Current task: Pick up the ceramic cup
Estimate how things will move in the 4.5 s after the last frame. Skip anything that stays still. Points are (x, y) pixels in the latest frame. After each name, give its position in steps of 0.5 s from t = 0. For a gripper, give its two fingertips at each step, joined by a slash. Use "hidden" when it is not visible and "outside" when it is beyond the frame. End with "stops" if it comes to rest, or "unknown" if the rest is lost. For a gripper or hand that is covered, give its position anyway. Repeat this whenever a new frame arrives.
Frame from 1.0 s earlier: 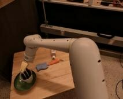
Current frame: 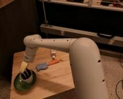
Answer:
white ceramic cup: (27, 77) (27, 77) (27, 77) (27, 77) (27, 77) (27, 77) (27, 77) (28, 78) (27, 77) (25, 71)
black cloth with white stripes: (26, 74) (26, 74) (26, 74) (26, 74) (26, 74) (26, 74) (26, 74) (27, 76) (26, 75) (24, 69)
robot's right gripper: (21, 73)/(30, 63) (21, 73)/(30, 63) (21, 73)/(30, 63) (21, 70)/(32, 62) (26, 74)/(40, 68) (28, 77)/(42, 72) (29, 78)/(42, 73) (31, 76)/(36, 75) (32, 75)/(33, 74) (30, 69)/(31, 69)

